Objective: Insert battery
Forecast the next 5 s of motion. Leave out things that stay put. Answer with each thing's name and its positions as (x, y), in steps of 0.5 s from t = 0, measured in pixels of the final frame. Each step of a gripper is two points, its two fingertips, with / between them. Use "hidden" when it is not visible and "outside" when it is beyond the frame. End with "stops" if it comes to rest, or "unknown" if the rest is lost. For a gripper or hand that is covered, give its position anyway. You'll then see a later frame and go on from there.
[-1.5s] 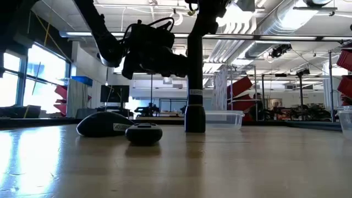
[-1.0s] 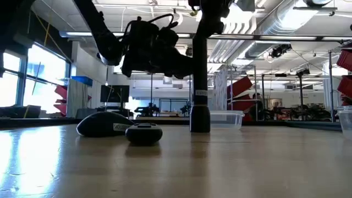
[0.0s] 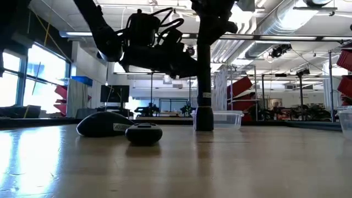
black flashlight: (204, 85) (199, 84) (194, 84) (195, 85) (196, 86) (198, 86) (203, 87) (207, 87) (211, 86) (210, 86) (203, 85)
left gripper: (207, 70)/(202, 73) (201, 69)/(196, 72) (195, 68)/(190, 71) (196, 74)/(192, 77) (198, 78)/(194, 80) (200, 74)/(195, 77) (204, 75)/(200, 78) (209, 76)/(205, 79) (213, 75)/(209, 78) (212, 71)/(207, 74) (206, 70)/(201, 73)
right gripper: (201, 44)/(207, 46) (195, 42)/(201, 44) (190, 40)/(195, 43) (191, 43)/(197, 45) (193, 45)/(199, 47) (195, 45)/(200, 47) (199, 46)/(205, 48) (203, 47)/(209, 48) (207, 46)/(213, 48) (206, 45)/(213, 47) (201, 44)/(207, 46)

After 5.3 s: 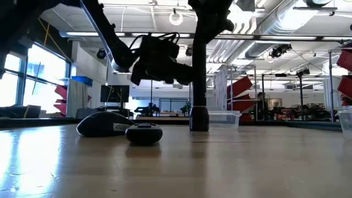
black flashlight: (199, 86) (198, 86) (199, 86) (208, 86) (211, 87) (214, 87) (212, 86) (216, 80) (227, 82) (228, 83) (230, 83)
left gripper: (201, 75)/(196, 78) (200, 78)/(195, 80) (201, 79)/(197, 82) (210, 78)/(205, 81) (214, 77)/(209, 80) (215, 76)/(209, 79) (212, 74)/(207, 77) (217, 68)/(212, 71) (227, 69)/(223, 71) (229, 70)/(224, 73) (231, 77)/(226, 79)
right gripper: (196, 43)/(202, 46) (195, 43)/(201, 46) (197, 44)/(203, 47) (203, 46)/(210, 48) (207, 47)/(214, 49) (209, 50)/(217, 57) (211, 31)/(218, 36) (209, 25)/(213, 25) (212, 29)/(214, 28) (218, 33)/(220, 31) (221, 34)/(224, 33)

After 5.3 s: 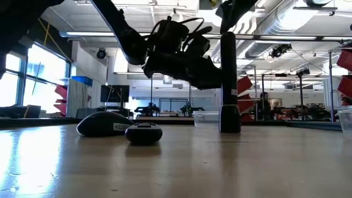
right gripper: (221, 35)/(224, 34) (222, 37)/(226, 37) (223, 39)/(227, 41) (223, 42)/(228, 44) (225, 38)/(229, 40) (223, 40)/(235, 34) (225, 38)/(235, 36) (226, 37)/(234, 37) (226, 37)/(234, 38) (228, 37)/(232, 39) (224, 41)/(235, 42)

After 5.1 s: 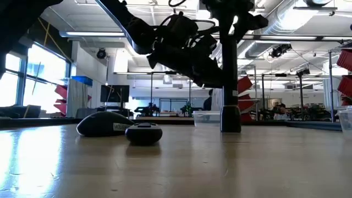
right gripper: (223, 42)/(235, 43) (223, 35)/(225, 34) (224, 37)/(233, 40) (226, 38)/(237, 43) (226, 41)/(234, 45) (226, 42)/(232, 46) (230, 39)/(232, 40) (224, 42)/(230, 45) stops

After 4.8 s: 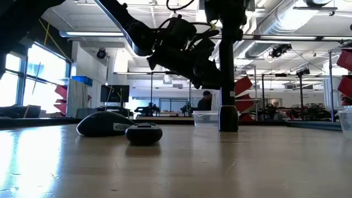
black flashlight: (228, 86) (227, 86) (228, 86) (228, 86) (227, 86) (228, 86) (229, 86) (234, 86) (236, 86) (236, 86) (236, 78)
left gripper: (230, 85)/(225, 87) (230, 85)/(225, 87) (230, 85)/(225, 87) (230, 85)/(225, 87) (230, 85)/(225, 87) (231, 85)/(225, 87) (232, 84)/(227, 86) (238, 85)/(232, 86) (240, 85)/(233, 86) (241, 85)/(233, 86) (226, 76)/(220, 78)
right gripper: (225, 43)/(229, 46) (218, 45)/(231, 46) (221, 43)/(230, 44) (222, 43)/(229, 46) (221, 45)/(227, 50) (233, 47)/(236, 46) (235, 36)/(238, 35) (232, 34)/(238, 34) (229, 38)/(237, 40) (227, 42)/(235, 47) (231, 37)/(239, 40)

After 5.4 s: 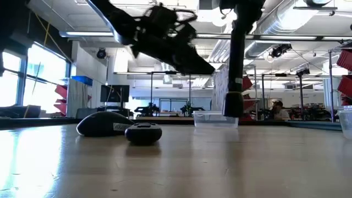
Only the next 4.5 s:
black flashlight: (236, 73) (195, 77) (181, 101) (192, 112) (202, 119) (207, 122) (204, 122) stops
left gripper: (215, 70)/(210, 72) (165, 68)/(161, 70) (161, 93)/(156, 92) (163, 110)/(126, 108) (176, 116)/(131, 115) (182, 119)/(139, 112) (174, 120)/(162, 114) (167, 121)/(176, 115) (165, 120)/(178, 115) (170, 120)/(180, 115)
right gripper: (235, 32)/(243, 35) (212, 45)/(219, 51) (202, 80)/(209, 86) (213, 104)/(220, 110) (224, 116)/(233, 122) (229, 120)/(238, 127) (220, 118)/(227, 124) (215, 118)/(221, 123) stops

